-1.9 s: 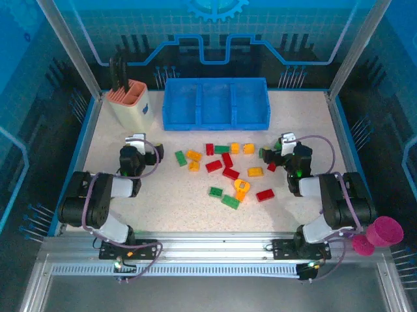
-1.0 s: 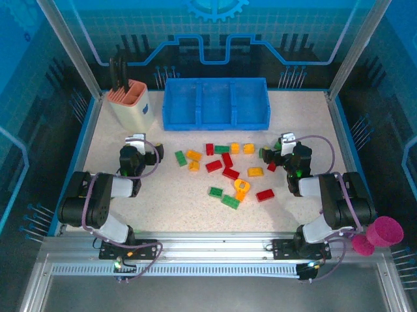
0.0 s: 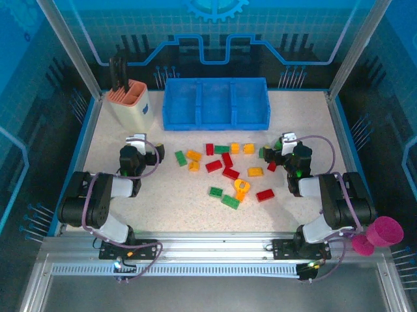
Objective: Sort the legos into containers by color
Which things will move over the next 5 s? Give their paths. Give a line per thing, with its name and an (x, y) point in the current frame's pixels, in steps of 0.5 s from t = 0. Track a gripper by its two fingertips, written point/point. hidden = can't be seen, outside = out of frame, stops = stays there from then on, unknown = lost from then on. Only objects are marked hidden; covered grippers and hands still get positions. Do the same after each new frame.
small green brick: (279, 145) (279, 145) (279, 145) (279, 145) (279, 145) (279, 146) (273, 120) (266, 101) (257, 107) (248, 113) (245, 115)
robot's left gripper: (139, 144)/(160, 142) (137, 143)/(158, 141) (111, 87)/(137, 81) (134, 114)/(157, 110) (139, 116)/(162, 113) (142, 118)/(165, 115) (142, 118)/(165, 115) (142, 117)/(165, 115) (143, 118)/(166, 115) stops
robot's right gripper: (269, 143)/(291, 138) (269, 143)/(291, 138) (270, 105)/(292, 107) (267, 128)/(284, 130) (272, 135)/(285, 138) (275, 139)/(283, 140) (281, 126)/(287, 127) (255, 81)/(261, 81) (243, 103)/(247, 102) (240, 103)/(249, 101) (248, 104)/(261, 102)

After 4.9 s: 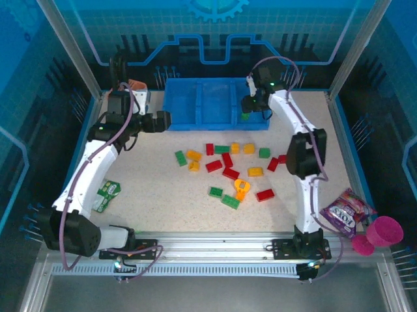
small green brick: (245, 115) (245, 115) (245, 115) (245, 115) (245, 115) (244, 112) (243, 105) (241, 98) stops
square green brick: (265, 153) (265, 153) (266, 154) (266, 152) (266, 149) hidden hidden (249, 112) stops
robot's right gripper: (245, 103)/(256, 100) (253, 140)/(266, 138) (256, 146)/(269, 145) (262, 149)/(270, 148) (258, 120)/(266, 120) (243, 102)/(250, 100) (243, 105)/(252, 103) (245, 96)/(258, 93) (267, 141)/(283, 142) (267, 158)/(280, 161) (265, 162)/(276, 165)

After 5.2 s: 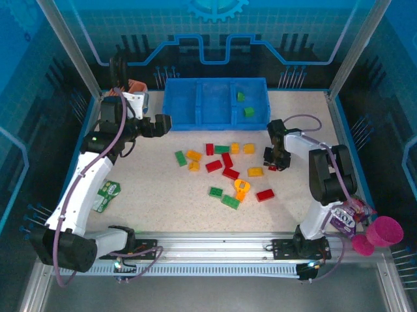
curved red brick: (273, 164) (270, 161) hidden hidden hidden (218, 120) stops
robot's left gripper: (147, 118)/(169, 116) (143, 119)/(166, 118) (142, 120)/(165, 120) (142, 121)/(165, 120) (144, 126)/(167, 124) stops
robot's right gripper: (267, 161)/(275, 162) (252, 142)/(258, 141) (213, 106)/(218, 103) (210, 112)/(215, 109) (209, 116)/(217, 111) (217, 113)/(226, 108) (256, 167)/(270, 166) (264, 182)/(277, 193) (256, 183)/(266, 197) (257, 184)/(266, 198) (260, 186)/(264, 191)

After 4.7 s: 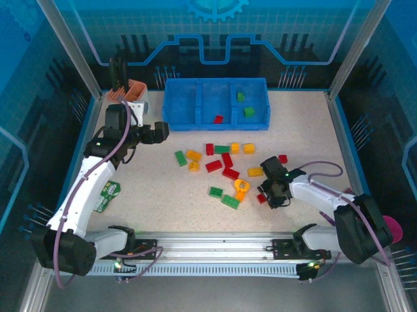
long red brick: (265, 196) hidden hidden hidden hidden (214, 109) stops
robot's right gripper: (260, 188)/(266, 197) (246, 145)/(252, 147) (217, 109)/(222, 107) (213, 111)/(219, 109) (211, 105)/(219, 102) (230, 103)/(241, 99) (281, 150)/(296, 151) (277, 156)/(291, 158) (277, 155)/(285, 156) (257, 133)/(263, 132) (215, 94)/(221, 91)

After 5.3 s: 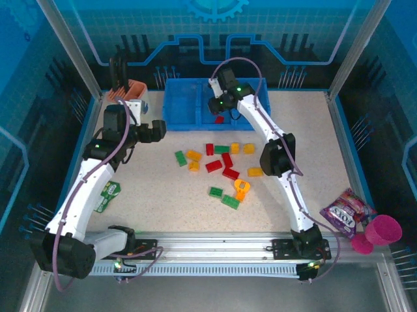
long green brick: (181, 158) (181, 158) (181, 158) (181, 158) (181, 158) (178, 159) (179, 158) (201, 143) (223, 129) (242, 117) (251, 115)
long yellow brick: (194, 155) (194, 155) (194, 155) (194, 155) (194, 155) (194, 155) (194, 155) (198, 156) (202, 156) stops
robot's left gripper: (138, 123)/(162, 121) (135, 127)/(159, 123) (144, 140)/(166, 132) (164, 159)/(181, 148) (170, 163)/(185, 151) (171, 161)/(185, 151) (171, 161)/(179, 156) (185, 161)/(190, 159) (218, 124)/(224, 122) (245, 114)/(250, 112) (254, 109)/(258, 107)
robot's right gripper: (210, 102)/(215, 100) (207, 111)/(214, 108) (203, 110)/(212, 106) (215, 117)/(225, 111) (221, 127)/(232, 121) (221, 128)/(233, 121) (223, 125)/(235, 118) (238, 135)/(250, 130) (249, 162)/(261, 160) (249, 183)/(260, 183) (249, 191)/(261, 191)

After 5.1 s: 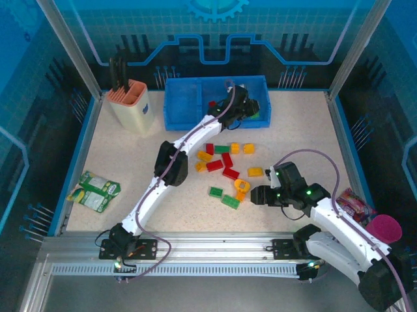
long green brick: (231, 201) (231, 201) (231, 201) (231, 201) (231, 202) hidden hidden hidden hidden (246, 115) (246, 118)
robot's left gripper: (254, 106)/(259, 104) (252, 102)/(263, 98) (246, 94)/(261, 92) (171, 89)/(193, 86) (148, 125)/(172, 123) (144, 127)/(168, 125) (138, 134)/(163, 132) (136, 135)/(161, 133) (138, 136)/(162, 134) (139, 136)/(163, 134) (141, 136)/(165, 135)
robot's right gripper: (249, 192)/(261, 192) (247, 191)/(258, 191) (234, 196)/(244, 191) (220, 203)/(228, 192) (217, 202)/(223, 192) (224, 202)/(226, 197) (229, 139)/(233, 135) (241, 102)/(245, 100) (242, 101)/(247, 99) (244, 98)/(253, 95) (230, 115)/(238, 109)

